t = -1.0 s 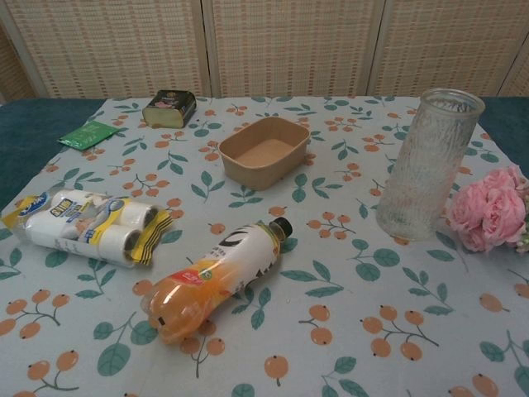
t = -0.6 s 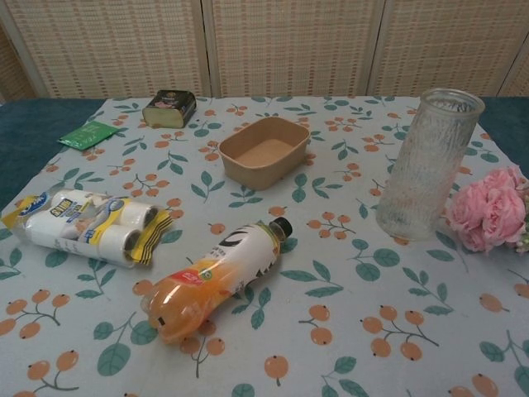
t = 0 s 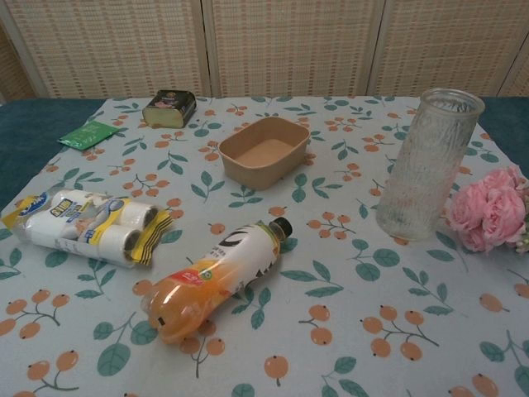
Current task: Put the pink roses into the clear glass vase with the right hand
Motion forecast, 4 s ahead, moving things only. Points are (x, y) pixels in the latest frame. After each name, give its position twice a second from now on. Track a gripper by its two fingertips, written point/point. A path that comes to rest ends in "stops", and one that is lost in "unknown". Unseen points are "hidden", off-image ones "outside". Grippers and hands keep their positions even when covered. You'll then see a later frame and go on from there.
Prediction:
bouquet of pink roses: (493, 209) (492, 212) (498, 192) (494, 95) (506, 25) (445, 16) (433, 23) (452, 41) (449, 51)
black right gripper: outside outside outside outside outside outside (453, 14)/(456, 6) (457, 62)/(460, 52) (444, 92)/(450, 81)

